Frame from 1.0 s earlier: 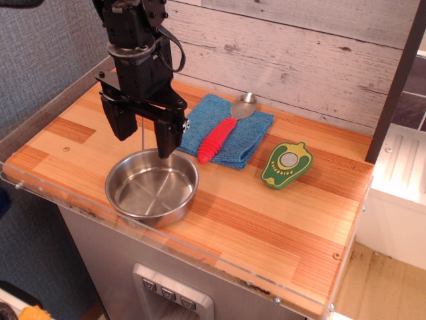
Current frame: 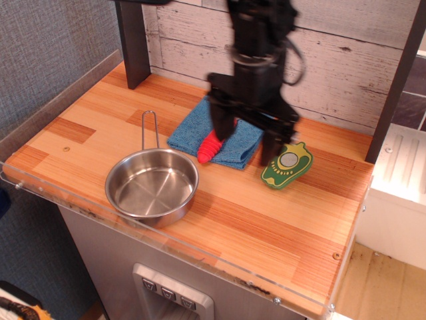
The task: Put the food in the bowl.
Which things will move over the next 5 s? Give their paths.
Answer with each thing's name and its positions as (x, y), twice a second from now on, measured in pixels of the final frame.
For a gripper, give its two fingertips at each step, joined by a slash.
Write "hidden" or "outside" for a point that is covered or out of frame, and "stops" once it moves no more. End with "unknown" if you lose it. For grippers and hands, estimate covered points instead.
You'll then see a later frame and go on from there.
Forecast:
green toy pepper half: (287, 165) (288, 163) (292, 155) (291, 152) (288, 148) (282, 160) (198, 142) (149, 166) (145, 178) (142, 182) (141, 181)
black robot gripper: (223, 138)/(267, 164) (242, 159)/(284, 182) (246, 170)/(284, 190) (253, 165)/(289, 184) (261, 160)/(289, 175) (254, 173)/(276, 184) (172, 158)/(194, 166) (121, 179)/(146, 190) (115, 186)/(154, 203) (101, 146)/(148, 164) (99, 132)/(145, 149)

